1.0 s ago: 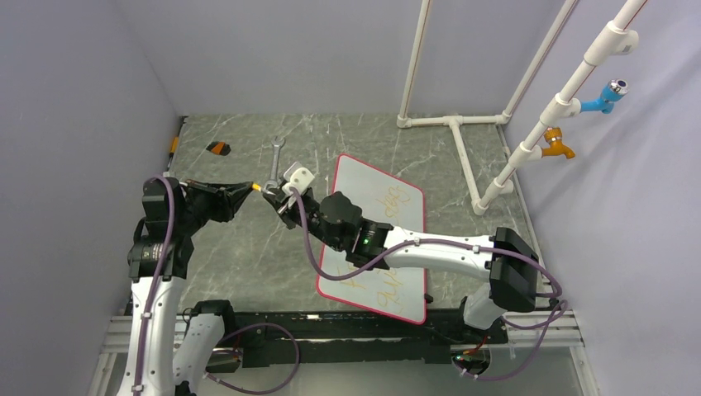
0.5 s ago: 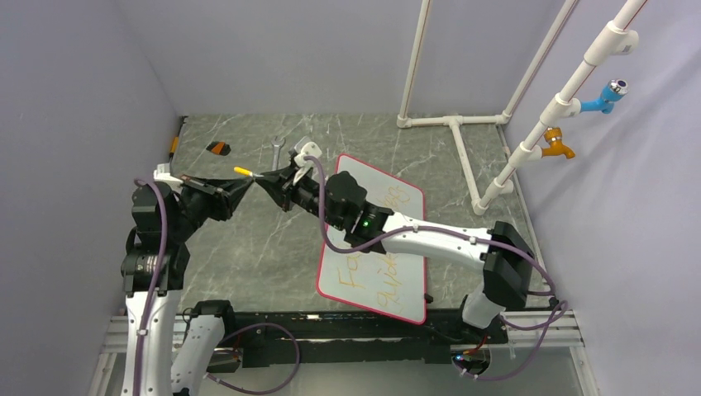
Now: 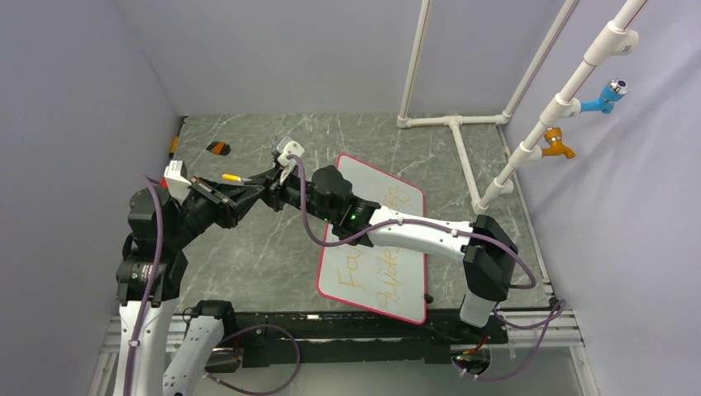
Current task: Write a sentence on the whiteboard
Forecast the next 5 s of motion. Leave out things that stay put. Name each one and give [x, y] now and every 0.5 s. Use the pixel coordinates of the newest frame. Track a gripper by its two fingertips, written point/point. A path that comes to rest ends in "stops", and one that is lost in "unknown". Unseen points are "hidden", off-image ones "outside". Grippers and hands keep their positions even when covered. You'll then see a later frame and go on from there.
white marker with yellow cap: [256, 183] [269, 185] [278, 184] [275, 189] [272, 190] [269, 190] [264, 193] [256, 197] [247, 221] [262, 249] [270, 256]
robot's left gripper: [263, 186]/[263, 186] [243, 192]/[243, 165] [242, 197]/[242, 172] [255, 192]/[255, 176] [258, 188]/[258, 183] [258, 185]/[258, 185] [257, 186]/[257, 186] [243, 190]/[243, 190] [238, 211]/[238, 211] [259, 242]/[259, 242] [274, 244]/[274, 244]
robot's right gripper: [244, 183]/[247, 180] [258, 186]/[260, 183] [270, 184]/[272, 181] [266, 190]/[268, 186] [263, 192]/[265, 188] [262, 192]/[264, 188] [252, 220]/[270, 184] [285, 208]/[310, 175] [322, 198]/[353, 169] [347, 205]/[379, 178] [363, 207]/[396, 182]

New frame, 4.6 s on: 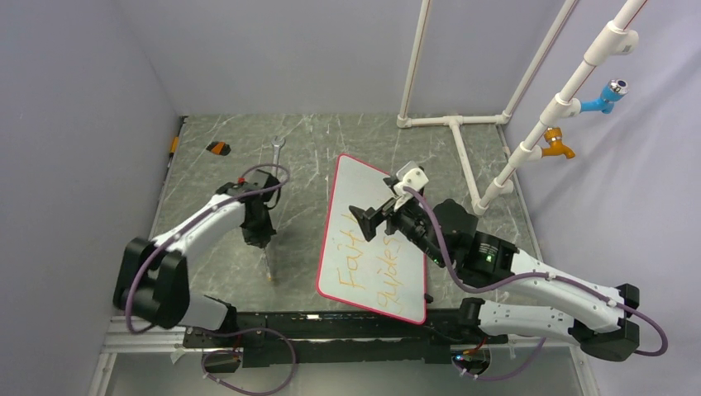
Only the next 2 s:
robot's left gripper: [263, 244]/[263, 244] [271, 245]/[276, 244] [259, 239]/[290, 237] [244, 201]/[279, 196] [218, 202]/[256, 201]
robot's right gripper: [351, 205]/[383, 179] [364, 207]/[397, 182] [361, 210]/[394, 185] [370, 200]/[407, 182] [383, 205]/[419, 188]

